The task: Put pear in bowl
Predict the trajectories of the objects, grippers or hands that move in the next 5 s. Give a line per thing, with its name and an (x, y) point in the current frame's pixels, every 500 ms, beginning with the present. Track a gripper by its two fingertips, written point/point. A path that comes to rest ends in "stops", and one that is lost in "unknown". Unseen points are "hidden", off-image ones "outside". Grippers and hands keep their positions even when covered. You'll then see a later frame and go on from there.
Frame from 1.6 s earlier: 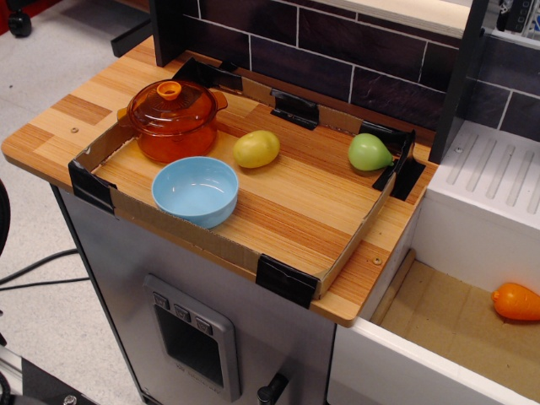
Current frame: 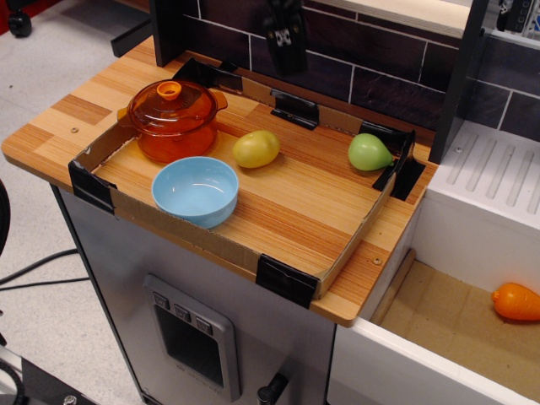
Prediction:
green toy pear: (370, 153) (370, 153) (370, 153) (373, 153) (358, 139) (316, 105) (273, 72) (175, 103) (175, 131) (190, 157) (198, 197)
black robot gripper: (291, 73)/(300, 49) (326, 121)/(335, 94) (351, 156)/(360, 127) (357, 171)/(367, 143) (339, 162)/(351, 136) (293, 131)/(305, 107) (248, 100)/(260, 78) (145, 129)/(161, 105) (147, 159)/(163, 133) (159, 156)/(173, 128) (161, 148)/(175, 116)

